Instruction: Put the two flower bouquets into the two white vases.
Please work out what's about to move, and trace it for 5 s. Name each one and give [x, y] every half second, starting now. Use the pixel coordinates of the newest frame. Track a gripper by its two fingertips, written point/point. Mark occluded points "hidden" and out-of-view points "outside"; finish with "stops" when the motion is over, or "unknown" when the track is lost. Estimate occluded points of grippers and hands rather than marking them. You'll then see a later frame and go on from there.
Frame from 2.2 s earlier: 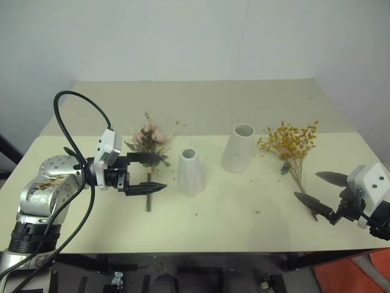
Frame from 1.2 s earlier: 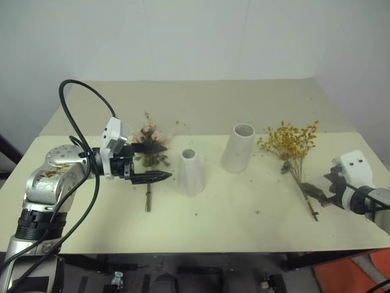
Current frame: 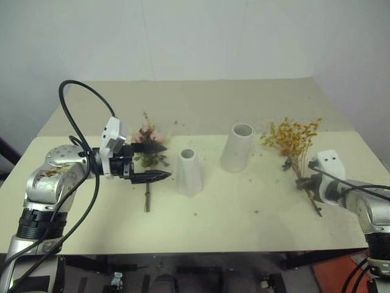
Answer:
yellow flower bouquet: [296, 154] [301, 99] [299, 46] [289, 41] [279, 47] [277, 59] [280, 74] [280, 89] [272, 101] stops
left gripper: [168, 148]/[172, 174] [167, 146]/[173, 172] [167, 145]/[172, 171] [166, 146]/[172, 171] [166, 147]/[171, 173] [165, 148]/[171, 174] [165, 148]/[171, 174] [165, 148]/[171, 173] [160, 147]/[167, 171] [149, 152]/[160, 169] [148, 161]/[157, 173]
right gripper: [300, 180]/[296, 183] [291, 132]/[288, 134] [279, 84]/[274, 84] [265, 79]/[261, 78] [255, 87]/[251, 87] [252, 102]/[244, 104] [253, 114]/[236, 118] [253, 125]/[229, 132] [259, 131]/[236, 142] [271, 141]/[252, 158] [268, 152]/[253, 174]

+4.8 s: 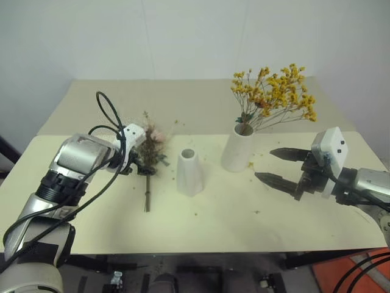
pink rose bouquet: [149, 154] [151, 153] [155, 154] [157, 110] [160, 55] [168, 29] [188, 42] [196, 57] [195, 65] [189, 72] [177, 78]
left gripper: [147, 158]/[156, 171] [150, 164]/[159, 175] [146, 168]/[149, 172] [155, 131]/[158, 134] [168, 86]/[171, 88] [179, 62]/[183, 65] [196, 80]/[199, 83] [202, 94]/[205, 98] [200, 106]/[204, 111] [193, 119]/[201, 127] [186, 129]/[199, 142]

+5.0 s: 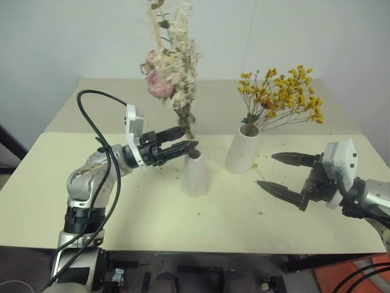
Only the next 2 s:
pink rose bouquet: [177, 78] [175, 84] [173, 89] stops
left gripper: [186, 129]/[199, 142] [184, 132]/[197, 149] [179, 134]/[191, 155] [155, 145]/[164, 168] [153, 150]/[160, 175]
right gripper: [271, 156]/[257, 181] [271, 155]/[257, 180] [271, 154]/[257, 180] [274, 158]/[260, 183] [288, 162]/[273, 187]

